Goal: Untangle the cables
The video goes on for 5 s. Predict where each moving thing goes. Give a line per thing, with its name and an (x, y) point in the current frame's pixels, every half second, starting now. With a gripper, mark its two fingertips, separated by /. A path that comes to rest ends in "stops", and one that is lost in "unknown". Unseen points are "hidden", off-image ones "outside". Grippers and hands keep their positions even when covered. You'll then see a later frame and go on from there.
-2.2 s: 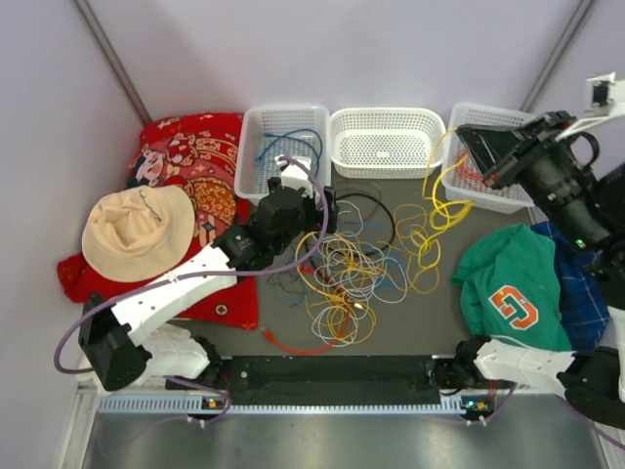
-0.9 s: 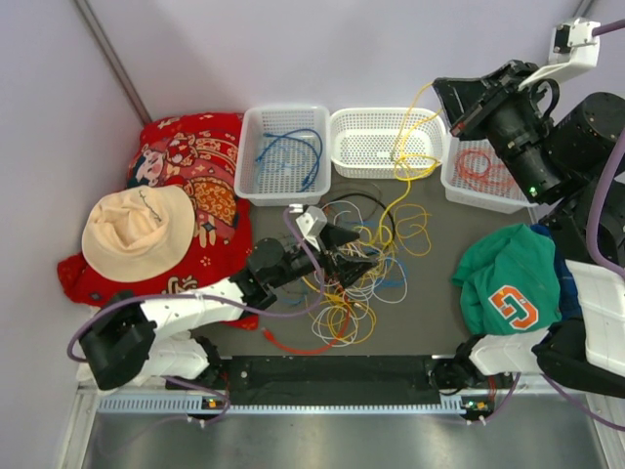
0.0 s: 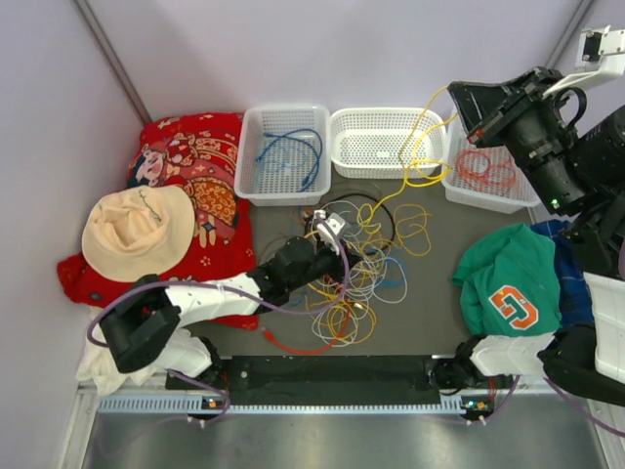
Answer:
yellow cable: (412, 166) (437, 154) (476, 143) (535, 141) (553, 139) (466, 113) (435, 96) (402, 92) (391, 133) (390, 152) (390, 152)
thin yellow cable: (327, 256) (319, 254) (315, 254) (312, 254) (312, 252) (311, 249) (311, 253) (312, 257) (312, 257) (316, 241) (339, 220)
robot's left gripper: (361, 255)/(361, 255) (282, 260)/(282, 260) (279, 266)/(279, 266) (283, 261)/(283, 261) (283, 261)/(283, 261) (282, 242)/(282, 242) (284, 258)/(284, 258) (286, 261)/(286, 261) (285, 263)/(285, 263) (285, 222)/(285, 222) (299, 143)/(299, 143)
robot's right gripper: (454, 82)/(454, 82) (515, 65)/(515, 65) (550, 60)/(550, 60) outside outside (525, 3)/(525, 3) outside (446, 14)/(446, 14) (397, 66)/(425, 81) (378, 109)/(407, 121) (356, 189)/(383, 185)

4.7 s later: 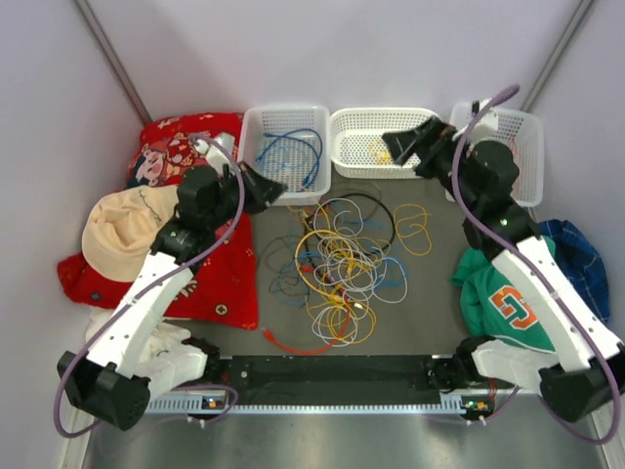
thin yellow cable: (317, 233) (350, 214) (381, 191) (376, 103) (376, 118) (379, 140) (381, 152) stops
long thin yellow cable: (346, 301) (346, 301) (346, 301) (346, 301) (346, 301) (346, 301) (346, 301) (346, 301) (346, 301) (344, 253) (349, 247)
looped yellow cable: (346, 266) (346, 266) (346, 266) (346, 266) (346, 266) (346, 266) (346, 266) (346, 266) (346, 266) (340, 252) (342, 254)
robot's left gripper: (286, 185)/(286, 185) (329, 156)/(329, 156) (357, 148)/(357, 148) (380, 71)/(380, 71) (377, 80)/(377, 80) (363, 94)/(389, 95) (348, 144)/(383, 147) (272, 254)/(306, 252) (258, 261)/(292, 257) (260, 248)/(292, 247) (300, 217)/(322, 238)
robot's right gripper: (384, 136)/(410, 144) (340, 207)/(367, 196) (372, 201)/(405, 195) (414, 216)/(448, 215) (400, 233)/(434, 233) (400, 234)/(433, 234) (378, 252)/(411, 250) (340, 274)/(370, 267) (335, 261)/(336, 260) (339, 208)/(339, 208) (357, 218)/(357, 218)

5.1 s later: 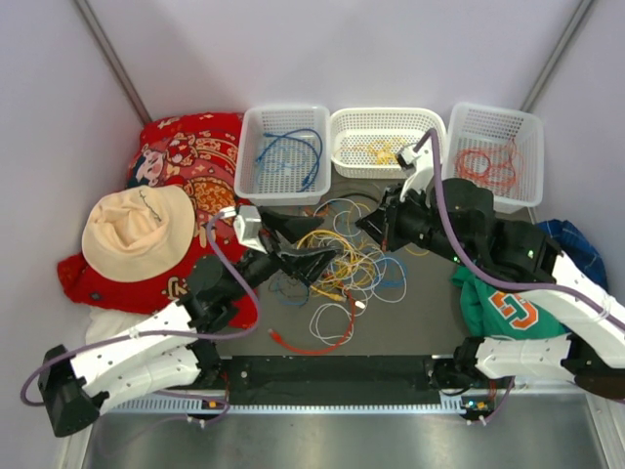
long thin yellow cable: (352, 256) (357, 269) (361, 256) (385, 238) (390, 230) (387, 242) (385, 236) (404, 224) (416, 219) (404, 227) (402, 224)
robot's left gripper: (324, 219)/(341, 246) (346, 228)/(361, 251) (342, 245)/(360, 270) (350, 268)/(363, 282) (342, 266)/(357, 281) (336, 247)/(355, 271) (371, 249)/(371, 249) (331, 271)/(338, 273) (313, 235)/(338, 253) (344, 232)/(360, 261) (378, 241)/(387, 266)
robot's right gripper: (356, 221)/(356, 221) (358, 223)/(358, 223) (369, 220)/(369, 220) (380, 189)/(380, 189) (408, 158)/(408, 158) (390, 163)/(390, 163) (381, 170)/(381, 170) (431, 130)/(431, 130) (437, 133)/(437, 133) (421, 142)/(421, 142) (407, 150)/(407, 150)

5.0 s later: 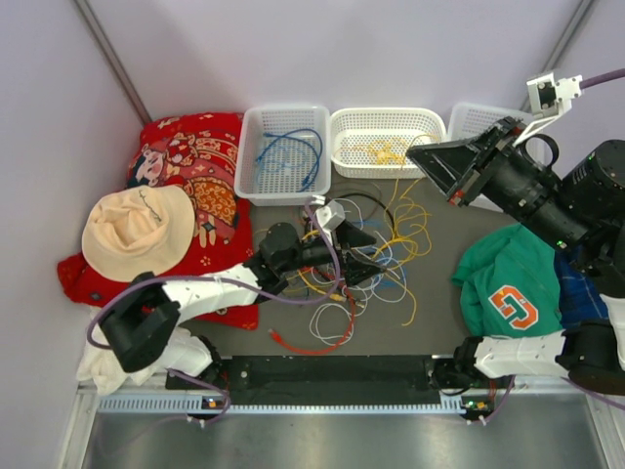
long thin yellow cable: (402, 225) (400, 215) (469, 177) (420, 172) (394, 151) (373, 154) (369, 159) stops
looped yellow cable: (350, 256) (350, 256) (342, 266) (327, 262) (321, 266) (318, 268) (318, 258) (320, 240) (323, 233) (327, 233) (292, 233)
robot's left gripper: (377, 241)/(386, 268) (378, 250)/(378, 250) (331, 288)/(331, 288) (315, 274)/(315, 274) (305, 272)/(305, 272) (303, 274)/(303, 274) (302, 267)/(302, 267) (306, 227)/(306, 227) (315, 225)/(315, 225) (297, 227)/(297, 227) (261, 229)/(261, 229)
robot's right gripper: (408, 149)/(408, 149) (408, 150)/(408, 150) (495, 106)/(495, 106) (420, 90)/(420, 90) (391, 83)/(391, 83) (369, 97)/(396, 108) (364, 134)/(394, 141) (339, 229)/(362, 226) (323, 223)/(335, 220) (352, 215)/(352, 215) (419, 198)/(419, 198)

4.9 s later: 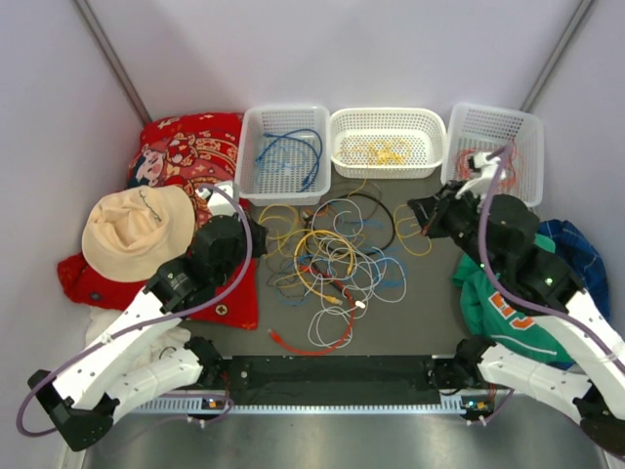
looped yellow cable: (291, 233) (297, 233) (327, 242) (342, 246) (342, 243) (343, 237) (345, 237) (361, 233) (394, 229) (384, 215) (388, 214)
robot's left gripper: (266, 228)/(266, 228) (275, 226)/(275, 226) (325, 238)/(325, 238) (330, 239)/(330, 239) (331, 239)/(331, 239) (337, 232)/(337, 232) (340, 234)/(340, 234) (316, 219)/(340, 230) (316, 226)/(334, 244) (343, 211)/(352, 243) (374, 239)/(377, 250)
robot's right gripper: (409, 199)/(409, 199) (387, 211)/(404, 208) (353, 223)/(366, 217) (347, 229)/(357, 222) (367, 230)/(377, 222) (356, 245)/(366, 237) (350, 240)/(351, 239) (375, 219)/(375, 219) (402, 196)/(402, 196) (397, 192)/(397, 192) (395, 190)/(395, 190)

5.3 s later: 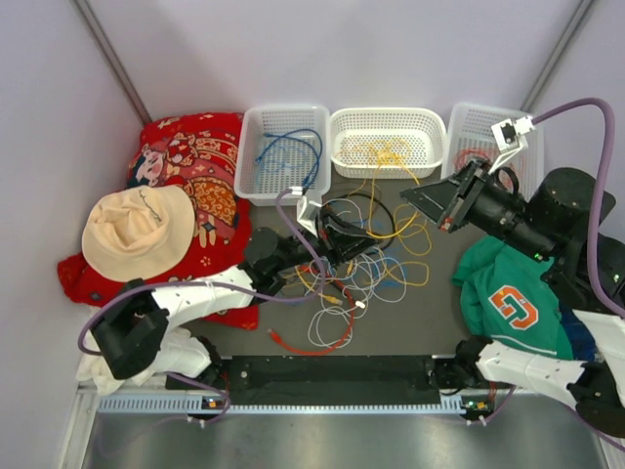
looped yellow cable: (395, 217) (400, 189) (382, 131) (384, 123) (376, 147) stops
thick yellow ethernet cable: (323, 262) (323, 262) (323, 262) (323, 262) (323, 262) (323, 262) (323, 262) (323, 261) (345, 266) (361, 255) (362, 262)
red ethernet cable: (321, 320) (321, 320) (321, 320) (321, 320) (321, 320) (321, 320) (321, 320) (319, 321) (346, 323) (370, 323) (371, 324)
thin blue cable: (342, 268) (342, 268) (342, 268) (342, 268) (342, 268) (342, 268) (342, 268) (343, 268) (354, 273) (358, 267) (359, 270)
robot's left gripper: (382, 238)/(382, 238) (408, 149)/(408, 149) (380, 105)/(380, 105) (376, 97)/(376, 97) (359, 98)/(383, 95) (334, 196)/(364, 198) (288, 254)/(320, 254) (287, 257)/(305, 253) (315, 264)/(315, 264) (333, 238)/(333, 238) (334, 243)/(334, 243)
robot's right gripper: (400, 191)/(400, 191) (439, 201)/(469, 198) (453, 209)/(489, 210) (437, 213)/(475, 213) (427, 213)/(465, 213) (384, 239)/(419, 235) (382, 251)/(416, 250) (387, 254)/(421, 253) (393, 250)/(427, 248) (393, 229)/(427, 222) (381, 218)/(401, 211)

